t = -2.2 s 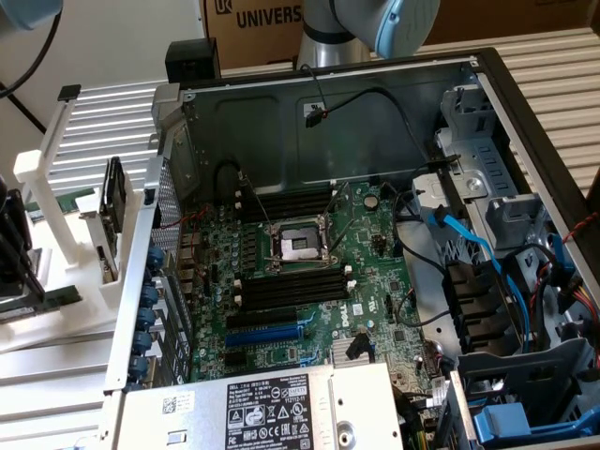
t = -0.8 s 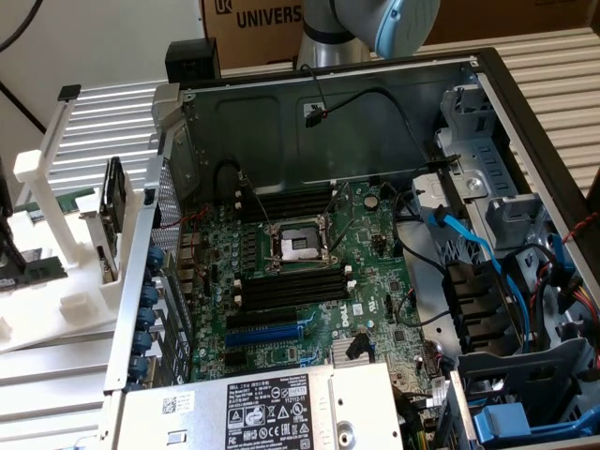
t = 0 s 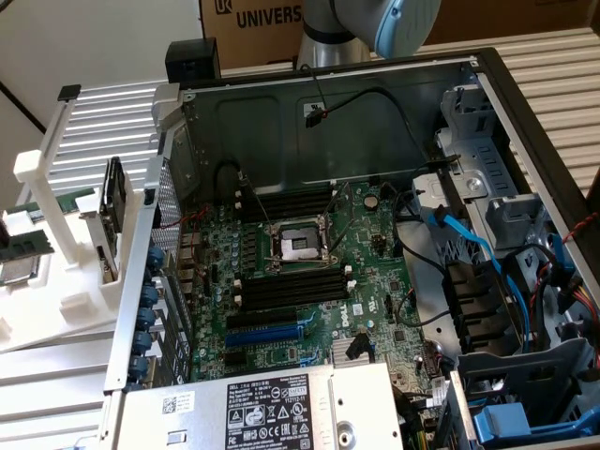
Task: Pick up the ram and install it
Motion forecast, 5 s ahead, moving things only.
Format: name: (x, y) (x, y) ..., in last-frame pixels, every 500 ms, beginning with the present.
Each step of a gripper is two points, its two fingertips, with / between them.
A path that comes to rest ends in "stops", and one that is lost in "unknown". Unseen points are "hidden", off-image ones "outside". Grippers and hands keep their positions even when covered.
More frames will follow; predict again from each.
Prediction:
green RAM stick: (0, 253) (0, 235) (0, 216) (0, 197) (0, 188) (0, 179) (0, 172) (9, 166) (25, 159) (40, 152) (62, 145)
black two-finger gripper: (2, 249)/(3, 245) outside outside outside outside outside (7, 164)/(9, 159) (18, 160)/(20, 155) (35, 153)/(36, 148) (52, 145)/(53, 141) (72, 139)/(74, 134)

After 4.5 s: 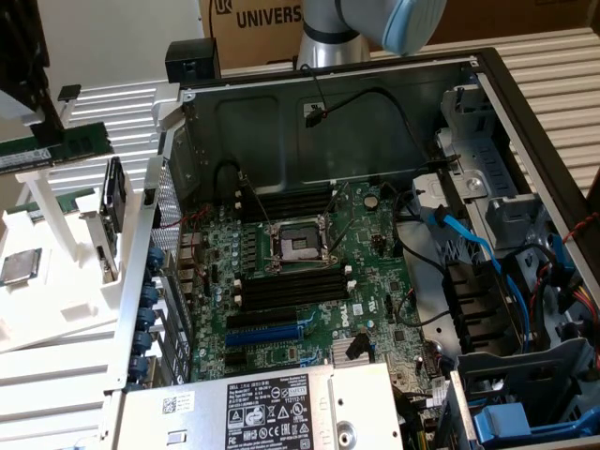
green RAM stick: (40, 152) (62, 145) (82, 138) (100, 133) (121, 130) (141, 127) (160, 124) (180, 121) (200, 119) (217, 116) (234, 113)
black two-finger gripper: (52, 145)/(53, 141) (72, 139)/(74, 134) (93, 133)/(95, 128) (113, 128)/(115, 124) (134, 125)/(136, 120) (155, 122)/(156, 117) (175, 119)/(176, 114) (195, 116)/(196, 112) (215, 114)/(215, 109) (233, 112)/(233, 107) (250, 109)/(251, 105)

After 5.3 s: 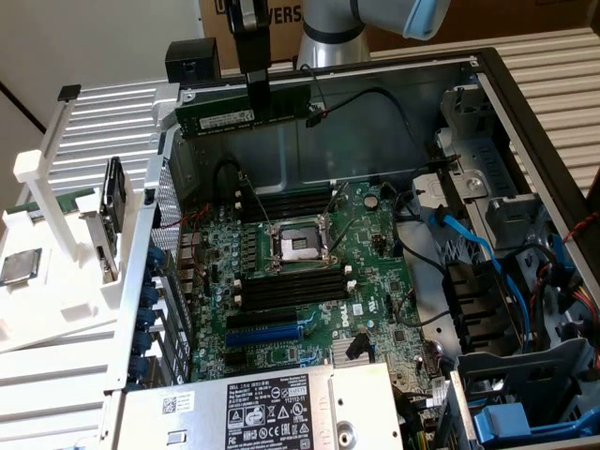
green RAM stick: (245, 112) (257, 111) (264, 111) (264, 111) (266, 116) (270, 125) (278, 137) (280, 140) (282, 144) (283, 147) (284, 149)
black two-finger gripper: (261, 108)/(262, 103) (273, 107)/(273, 103) (281, 107)/(281, 102) (281, 108)/(281, 103) (282, 113)/(282, 108) (286, 121)/(286, 116) (294, 133)/(294, 128) (296, 137)/(296, 132) (298, 140)/(298, 136) (298, 144)/(298, 139) (299, 147)/(299, 142)

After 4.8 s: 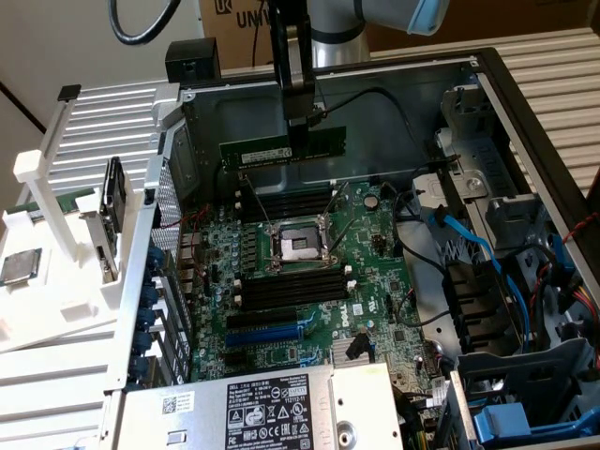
green RAM stick: (284, 149) (284, 150) (283, 154) (283, 160) (285, 166) (287, 172) (288, 178) (290, 182) (291, 185) (292, 189) (292, 191)
black two-finger gripper: (299, 146)/(299, 142) (299, 147)/(299, 143) (299, 152)/(299, 148) (299, 157)/(299, 153) (301, 163)/(301, 159) (303, 169)/(303, 165) (304, 175)/(304, 170) (305, 179)/(305, 174) (306, 182)/(306, 178) (307, 186)/(307, 181) (306, 188)/(306, 184)

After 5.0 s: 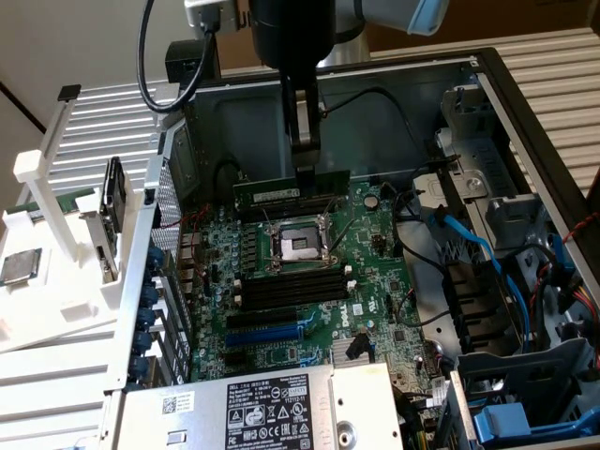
green RAM stick: (292, 191) (293, 198) (294, 206) (295, 216) (295, 225) (295, 234) (295, 242) (295, 245) (295, 249) (294, 253) (294, 254)
black two-finger gripper: (306, 188)/(306, 184) (307, 195)/(307, 190) (309, 203)/(309, 199) (310, 213)/(310, 208) (310, 222)/(310, 217) (309, 231)/(309, 226) (308, 239)/(308, 234) (308, 243)/(308, 238) (308, 246)/(308, 242) (307, 250)/(307, 245) (307, 252)/(307, 247)

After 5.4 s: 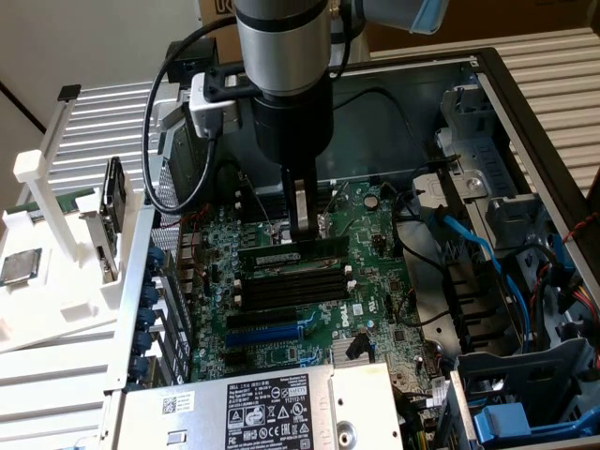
green RAM stick: (293, 255) (293, 257) (292, 258) (292, 258) (292, 259) (292, 259) (292, 260) (292, 262) (292, 264) stops
black two-finger gripper: (307, 253)/(307, 248) (306, 255)/(306, 250) (306, 256)/(306, 251) (305, 257)/(305, 252) (305, 257)/(305, 253) (305, 258)/(305, 253) (305, 259)/(305, 254) (305, 261)/(305, 256) (305, 263)/(305, 258) stops

